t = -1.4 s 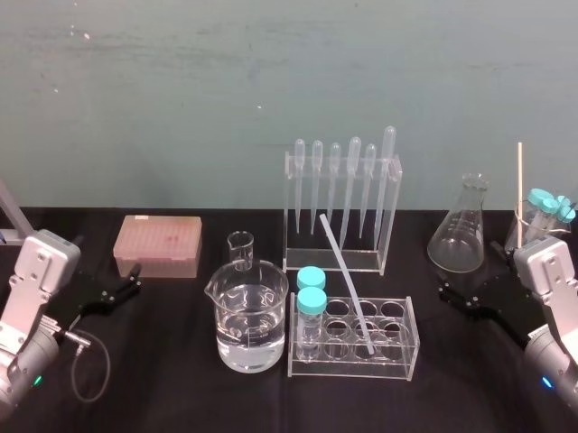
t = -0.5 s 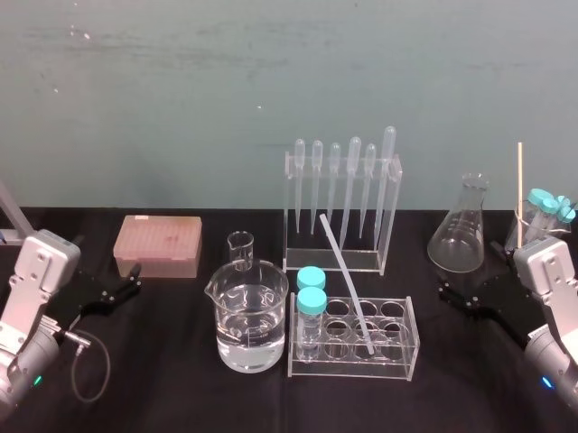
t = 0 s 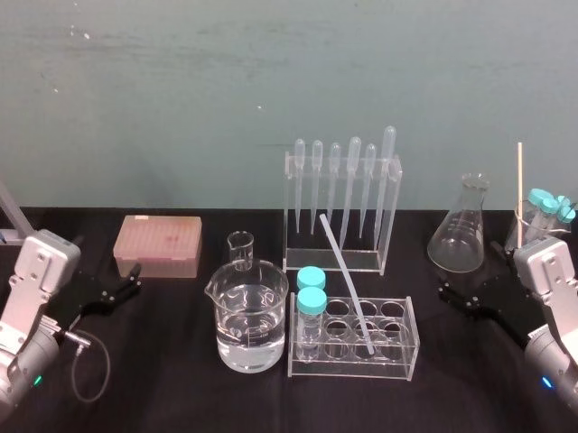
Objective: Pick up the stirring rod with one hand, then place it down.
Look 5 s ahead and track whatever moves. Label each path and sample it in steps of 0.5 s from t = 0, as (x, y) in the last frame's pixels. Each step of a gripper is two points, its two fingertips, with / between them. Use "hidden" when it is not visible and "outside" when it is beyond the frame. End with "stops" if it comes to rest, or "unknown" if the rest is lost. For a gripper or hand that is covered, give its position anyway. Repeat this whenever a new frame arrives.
white plastic stirring rod: (348, 284) (348, 284) (348, 284) (348, 284) (348, 284) (348, 284) (349, 284) (351, 264) (376, 213) (413, 152) (423, 152)
robot's right gripper: (439, 270)/(488, 245) (407, 244)/(454, 219) (327, 226)/(367, 202) (303, 244)/(341, 221) (301, 248)/(338, 225) (306, 243)/(332, 227) (318, 237)/(326, 232) (323, 221)/(326, 219) (363, 162)/(367, 160) (408, 98)/(413, 95) (416, 98)/(421, 95)

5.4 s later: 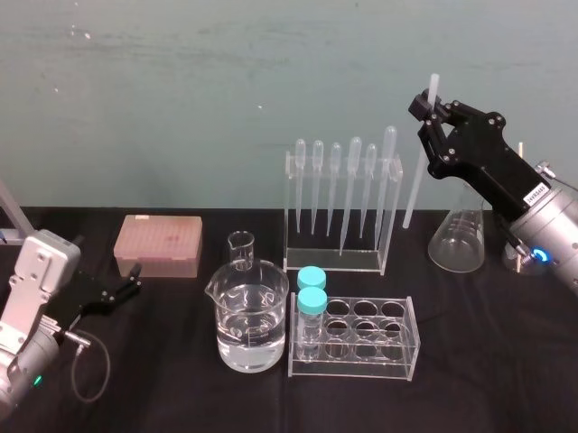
white plastic stirring rod: (421, 152) (419, 153) (420, 156) (419, 161) (412, 173) (391, 206) (370, 239) (367, 261) (366, 269) (367, 276) (360, 281)
robot's right gripper: (414, 98)/(418, 95) (412, 100)/(416, 97) (413, 102)/(417, 99) (414, 105)/(418, 103) (402, 124)/(406, 121) (365, 192)/(368, 189) (354, 194)/(357, 191) (352, 218)/(356, 215) (352, 221)/(355, 218) (354, 234)/(357, 231) (352, 236)/(358, 232)

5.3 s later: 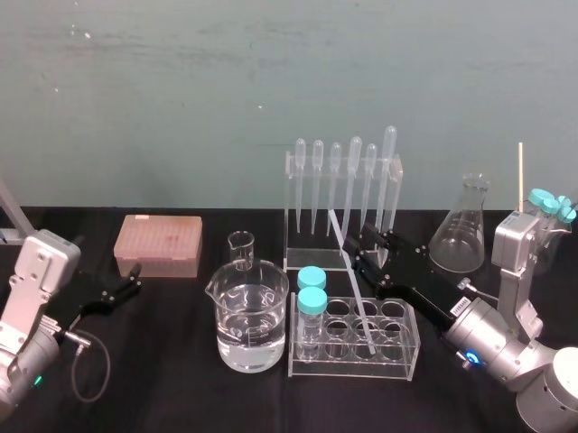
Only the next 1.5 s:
robot's right gripper: (345, 238)/(361, 227) (375, 222)/(414, 205) (440, 259)/(490, 249) unknown

